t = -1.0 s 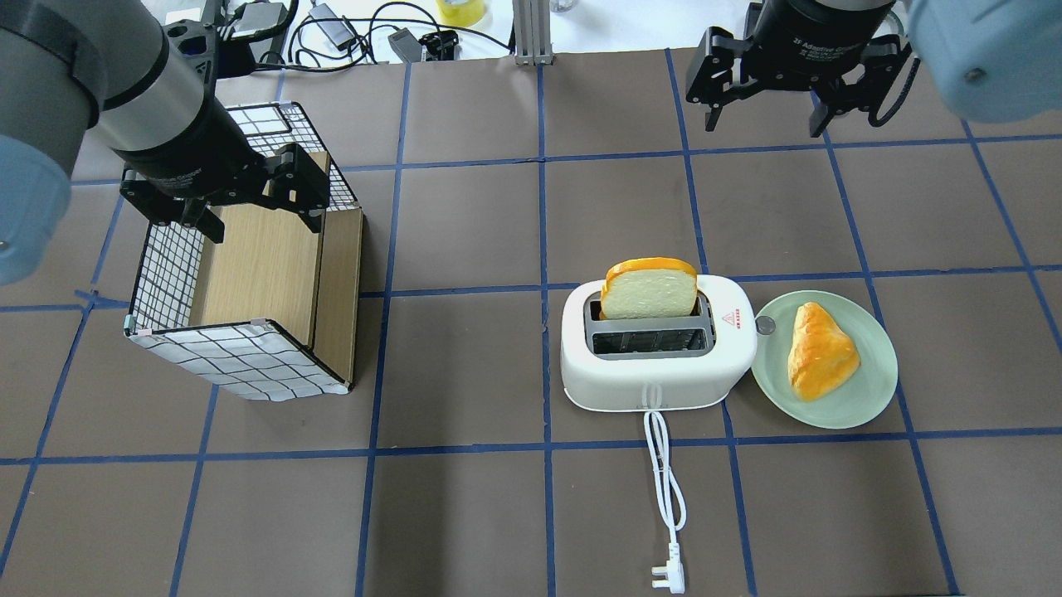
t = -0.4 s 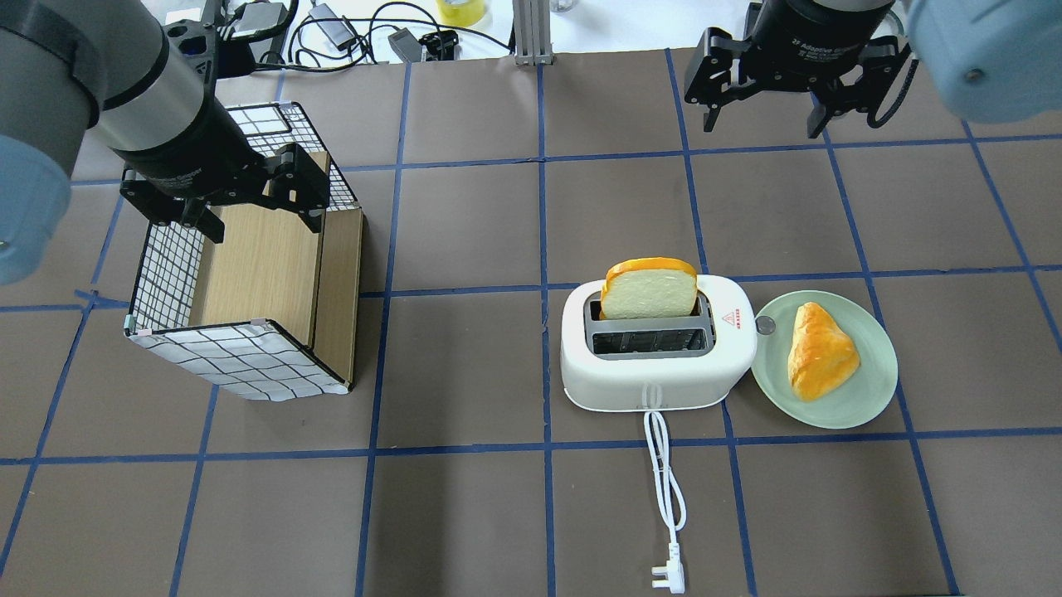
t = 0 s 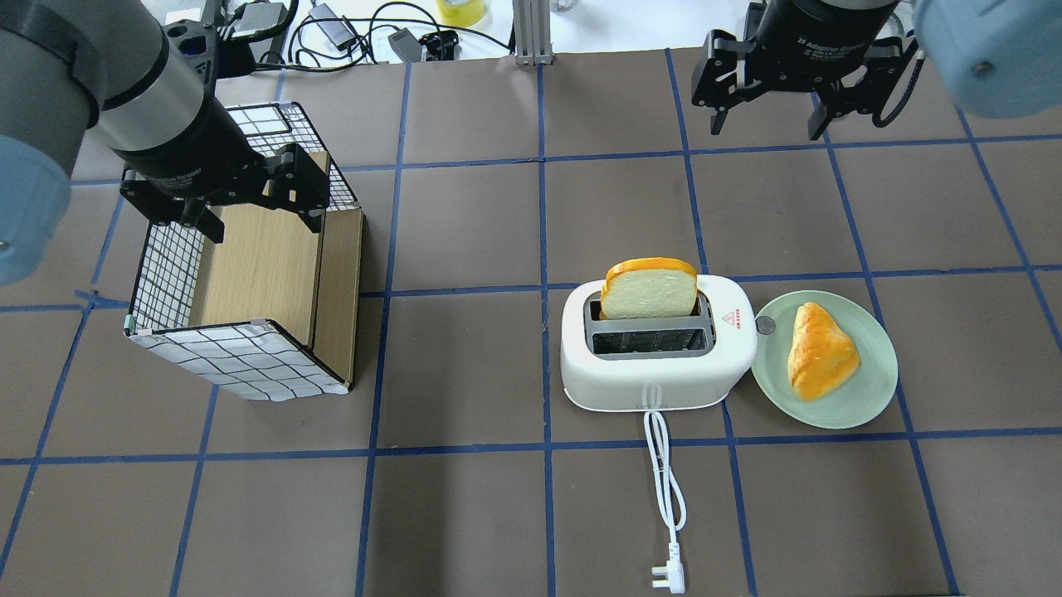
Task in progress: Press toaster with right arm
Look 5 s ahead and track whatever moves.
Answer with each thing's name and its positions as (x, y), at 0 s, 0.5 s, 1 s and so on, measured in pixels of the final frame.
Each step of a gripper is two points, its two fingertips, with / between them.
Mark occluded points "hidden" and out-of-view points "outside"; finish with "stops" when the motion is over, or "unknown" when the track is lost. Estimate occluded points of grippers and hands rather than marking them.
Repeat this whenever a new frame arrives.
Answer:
robot's right gripper: (718, 125)/(811, 129) (736, 130)/(818, 134) (796, 170)/(805, 171) (829, 196)/(829, 196) (836, 226)/(836, 226) (811, 277)/(811, 277) (783, 305)/(783, 305) (775, 316)/(775, 316) (770, 324)/(770, 324) (768, 329)/(768, 329) (765, 334)/(765, 334)

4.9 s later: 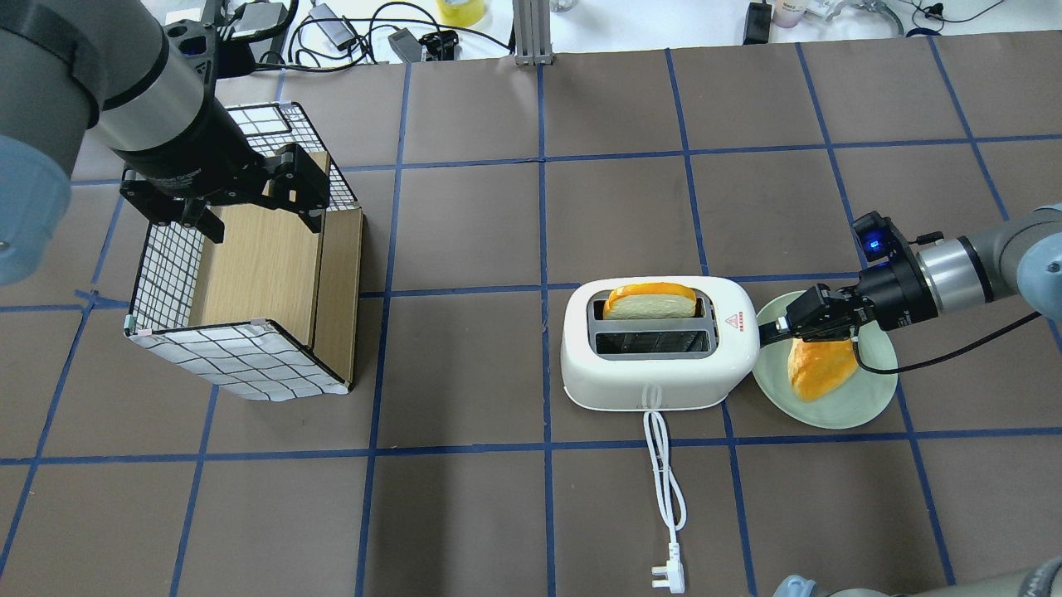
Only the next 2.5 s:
robot's right gripper: (765, 333)/(765, 333) (773, 326)/(773, 326) (827, 288)/(827, 289) (858, 232)/(860, 232) (803, 190)/(834, 191) (747, 122)/(829, 123)

